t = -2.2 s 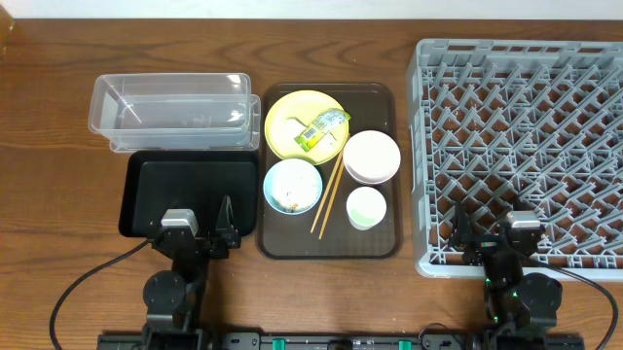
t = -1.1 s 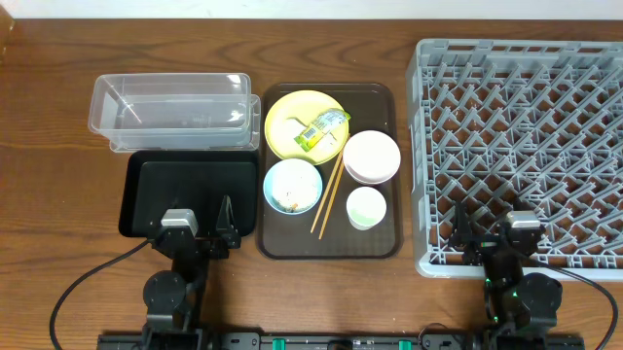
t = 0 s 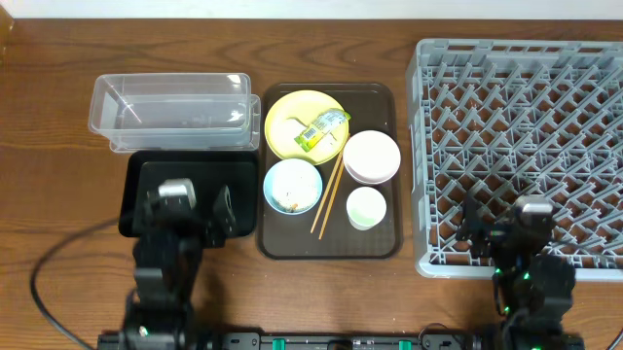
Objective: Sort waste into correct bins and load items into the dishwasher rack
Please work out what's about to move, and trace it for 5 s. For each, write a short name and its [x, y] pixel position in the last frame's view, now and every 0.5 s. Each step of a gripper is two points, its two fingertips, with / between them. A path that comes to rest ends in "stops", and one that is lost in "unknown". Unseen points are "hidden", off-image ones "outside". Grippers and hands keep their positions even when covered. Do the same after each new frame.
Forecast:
green snack wrapper: [322, 129] [322, 129] [322, 129] hidden hidden hidden hidden hidden [212, 97] [224, 117] [230, 115]
robot's left gripper: [177, 188]/[226, 187] [184, 164]/[233, 161] [236, 92]/[281, 98] [297, 106]/[333, 125] [309, 129]/[319, 134] [282, 99]/[285, 100] [200, 103]/[223, 87] [254, 95]/[282, 86] [224, 82]/[233, 78] [208, 105]/[217, 101] [215, 70]/[233, 63]
robot's right gripper: [468, 194]/[522, 196] [467, 173]/[520, 177] stops

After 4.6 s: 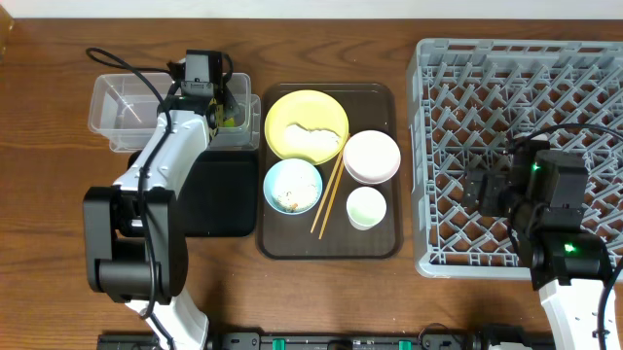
crumpled white napkin: [311, 136] [311, 136] [311, 136] [311, 136] [284, 110] [241, 92] [214, 106] stops
light blue bowl: [293, 187] [293, 187] [293, 187] [293, 187] [293, 187] [293, 187] [293, 187] [293, 187] [293, 187] [290, 184] [261, 176]
leftover rice: [294, 193] [294, 193] [294, 193] [294, 193] [294, 193] [294, 193] [294, 193] [294, 193] [294, 193] [291, 190] [261, 182]
robot's left gripper: [208, 105]/[217, 101] [238, 76]/[258, 69] [304, 123]/[327, 116] [306, 133]/[319, 129] [303, 114]/[304, 114] [202, 93]/[219, 81] [225, 116]/[250, 110] [303, 171]/[327, 176] [318, 188]/[331, 191] [323, 190]/[324, 191] [302, 179]/[304, 179]

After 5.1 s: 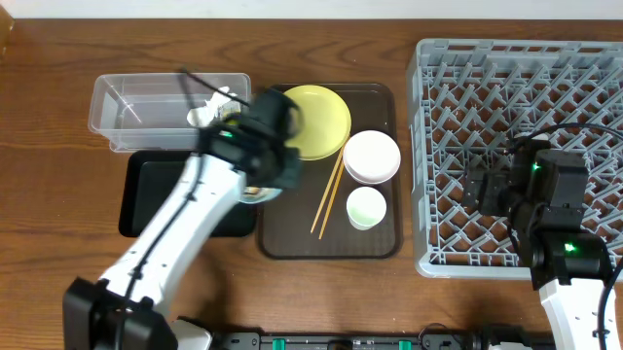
light blue bowl: [255, 175] [236, 177] [217, 176] [206, 169] [201, 166] [202, 167] [270, 174] [299, 189] stops
white cup: [366, 208] [366, 208] [366, 208] [366, 208] [366, 208] [366, 208] [366, 208] [366, 208] [366, 208] [366, 208] [354, 188]
leftover rice: [255, 181] [226, 192] [209, 200] stops
robot's left gripper: [289, 172]/[290, 172] [238, 165]/[239, 165] [208, 159]/[208, 158] [190, 156]/[190, 155] [186, 150]/[186, 149] [188, 151]/[188, 150] [283, 164]/[283, 164] [326, 193]/[330, 194] [319, 179]/[340, 185] [347, 194]/[367, 203] [348, 196]/[349, 196]

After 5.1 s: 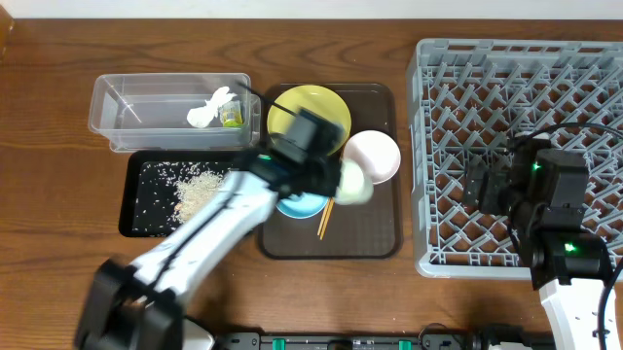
white cup: [350, 183] [351, 117] [378, 145] [383, 147] [394, 145] [456, 149] [513, 172] [508, 183] [506, 190] stops
robot's left gripper: [341, 179]/[342, 180] [343, 119]/[343, 119] [374, 153]/[374, 152] [374, 153]/[374, 153] [353, 148]/[364, 142] [276, 156]/[297, 155] [250, 148]/[275, 148] [249, 147]/[274, 147] [238, 160]/[263, 158] [185, 173]/[212, 161] [174, 176]/[200, 163]
robot's right gripper: [467, 169]/[520, 174] [406, 171]/[438, 155] [374, 171]/[389, 136] [376, 166]/[383, 141] [381, 157]/[394, 142] [459, 154]/[486, 154] [506, 183]/[538, 191] [499, 185]/[529, 192] [485, 165]/[534, 177] [405, 117]/[440, 99] [371, 141]/[394, 123]

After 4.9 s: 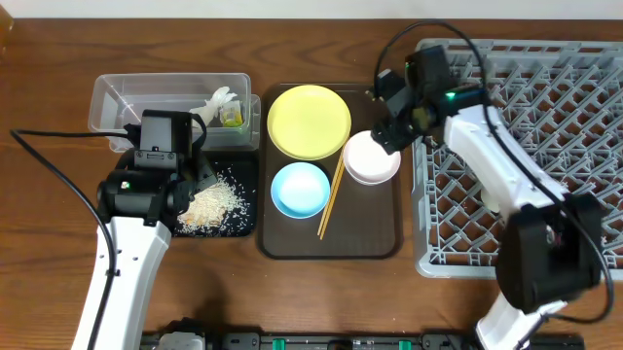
pale pink bowl: [371, 157] [368, 162] [372, 135] [441, 66] [477, 49] [479, 60] [480, 61] [480, 65] [471, 68] [453, 81] [441, 92]
robot's right gripper: [374, 137]/[399, 118] [380, 145]/[383, 143] [395, 117]/[395, 117] [484, 38]/[484, 38] [499, 43]/[499, 43] [500, 61]/[500, 61] [498, 58]/[498, 58] [501, 58]/[501, 58] [483, 62]/[483, 62] [454, 99]/[461, 97] [405, 91]/[429, 86]

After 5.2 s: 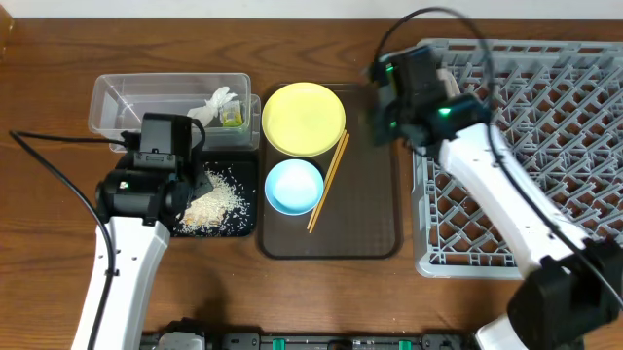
light blue bowl: [294, 187] [294, 187] [306, 178] [425, 87] hidden [540, 67] [525, 75] [508, 82] [501, 90] [494, 98] [490, 102]
wooden chopstick: [329, 184] [329, 184] [347, 187] [366, 189] [383, 192] stops
robot's left gripper: [166, 187]/[194, 174] [145, 195]/[172, 178] stops
robot's right gripper: [360, 121]/[384, 114] [308, 184]/[326, 176] [331, 168]/[331, 168] [469, 51]/[469, 51] [568, 40]/[568, 40] [560, 61]/[560, 61] [542, 63]/[542, 63] [503, 86]/[518, 80] [454, 81]/[487, 75] [360, 155]/[385, 149] [364, 186]/[389, 185]

